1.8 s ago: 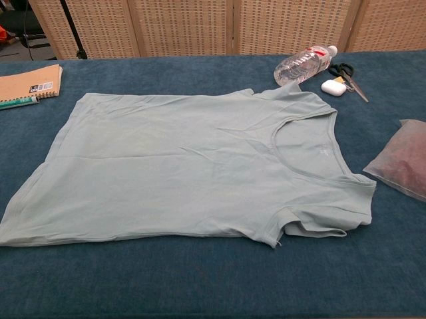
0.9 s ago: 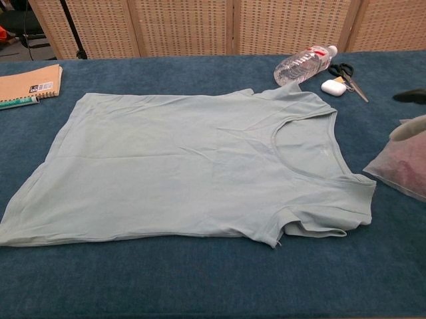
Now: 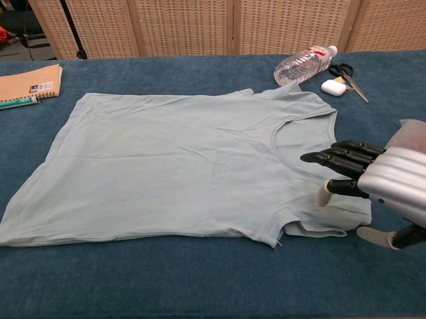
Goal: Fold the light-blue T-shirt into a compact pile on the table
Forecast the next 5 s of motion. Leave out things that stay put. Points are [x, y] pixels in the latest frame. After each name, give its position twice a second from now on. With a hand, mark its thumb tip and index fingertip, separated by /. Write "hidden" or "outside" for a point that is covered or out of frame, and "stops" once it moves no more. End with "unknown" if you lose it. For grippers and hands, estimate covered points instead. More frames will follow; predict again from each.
light-blue T-shirt: [188, 169] [188, 169] [188, 169] [188, 169] [188, 169] [188, 169] [188, 169] [188, 169] [188, 169] [187, 169] [186, 187]
left robot hand: outside outside outside outside [0, 233]/[9, 201] [0, 243]/[2, 215] [0, 250]/[3, 226] [5, 242]/[8, 228] [5, 238]/[5, 230] [2, 237]/[1, 232] [0, 260]/[0, 253]
right robot hand: [357, 231]/[321, 205] [350, 229]/[328, 210] [344, 220]/[332, 211] [343, 208]/[334, 208] [346, 203]/[336, 203] [347, 201]/[338, 201] [348, 199]/[339, 199] [349, 197]/[340, 197] [348, 198]/[339, 198] [346, 203]/[337, 204] [347, 257]/[337, 263]

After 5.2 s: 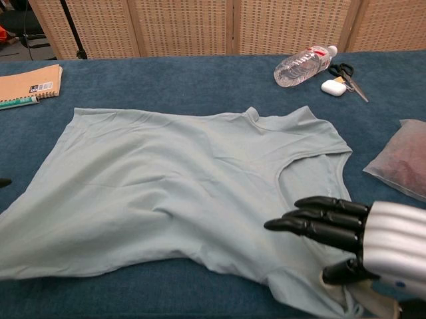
light-blue T-shirt: [185, 199] [178, 231] [179, 219] [181, 182] [187, 173] [189, 171] [190, 170] stops
left robot hand: [0, 274]/[0, 266] outside outside [6, 132]/[6, 125] [36, 116]/[33, 110] [51, 116]/[52, 106] [60, 118]/[69, 97] [60, 117]/[71, 82] [51, 112]/[65, 73] [45, 110]/[60, 69] [24, 114]/[41, 72]
right robot hand: [350, 289]/[339, 297] [366, 318]/[353, 318] [360, 219]/[351, 234] [351, 119]/[341, 129] [329, 115]/[322, 121] [313, 115]/[306, 120] [306, 118]/[300, 122] [310, 116]/[304, 121] [324, 120]/[317, 124] [332, 125]/[311, 99] [381, 107]/[360, 21]

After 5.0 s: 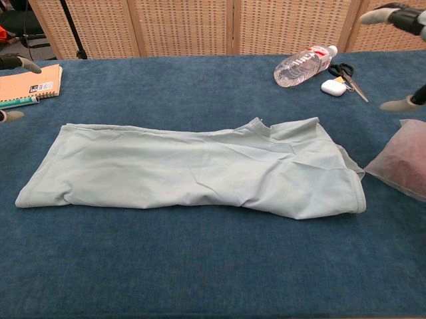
light-blue T-shirt: [192, 168] [192, 168] [192, 168] [192, 168] [192, 168] [192, 168] [192, 168] [190, 166] [138, 158] [69, 148] [57, 148]
left robot hand: [24, 114]/[41, 72] [28, 126]/[46, 89] [56, 128]/[69, 109] [61, 131]/[71, 117] [66, 134]/[73, 124] [70, 134]/[74, 126] [72, 131]/[75, 125] [65, 126]/[67, 120] [12, 114]/[14, 108] outside outside

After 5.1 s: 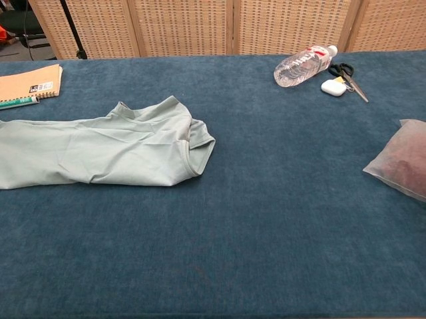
light-blue T-shirt: [55, 148] [71, 144] [97, 142] [115, 141] [121, 142] [125, 144] stops
left robot hand: outside [13, 90]/[17, 82] [76, 81]/[80, 73] [125, 82]/[129, 74] [149, 89]/[153, 81] [171, 100]/[174, 93] [179, 108]/[183, 101] [183, 111]/[188, 78] [151, 121]/[168, 67] [101, 137]/[137, 74] [102, 147]/[136, 86]

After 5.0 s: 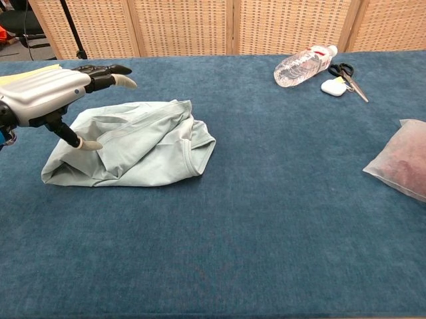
left robot hand: [102, 147]/[136, 86] [95, 144]/[124, 94] [85, 147]/[116, 101] [91, 154]/[121, 113] [97, 153]/[129, 120] [103, 158]/[137, 130] [108, 153]/[133, 144] [118, 142]/[135, 144] [140, 141]/[151, 145] [165, 159]/[175, 161] [175, 165]/[212, 150]

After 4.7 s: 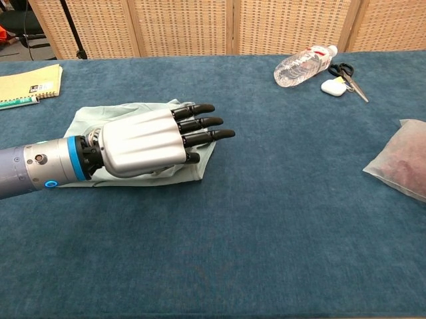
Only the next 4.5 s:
left robot hand: [174, 165]/[184, 167] [176, 165]/[231, 140] [148, 145]/[201, 102] [142, 133]/[191, 79] [166, 132]/[214, 80] [183, 134]/[233, 85] [192, 138]/[241, 92] [201, 131]/[247, 84] [205, 104]/[242, 42] [162, 70]/[192, 6]

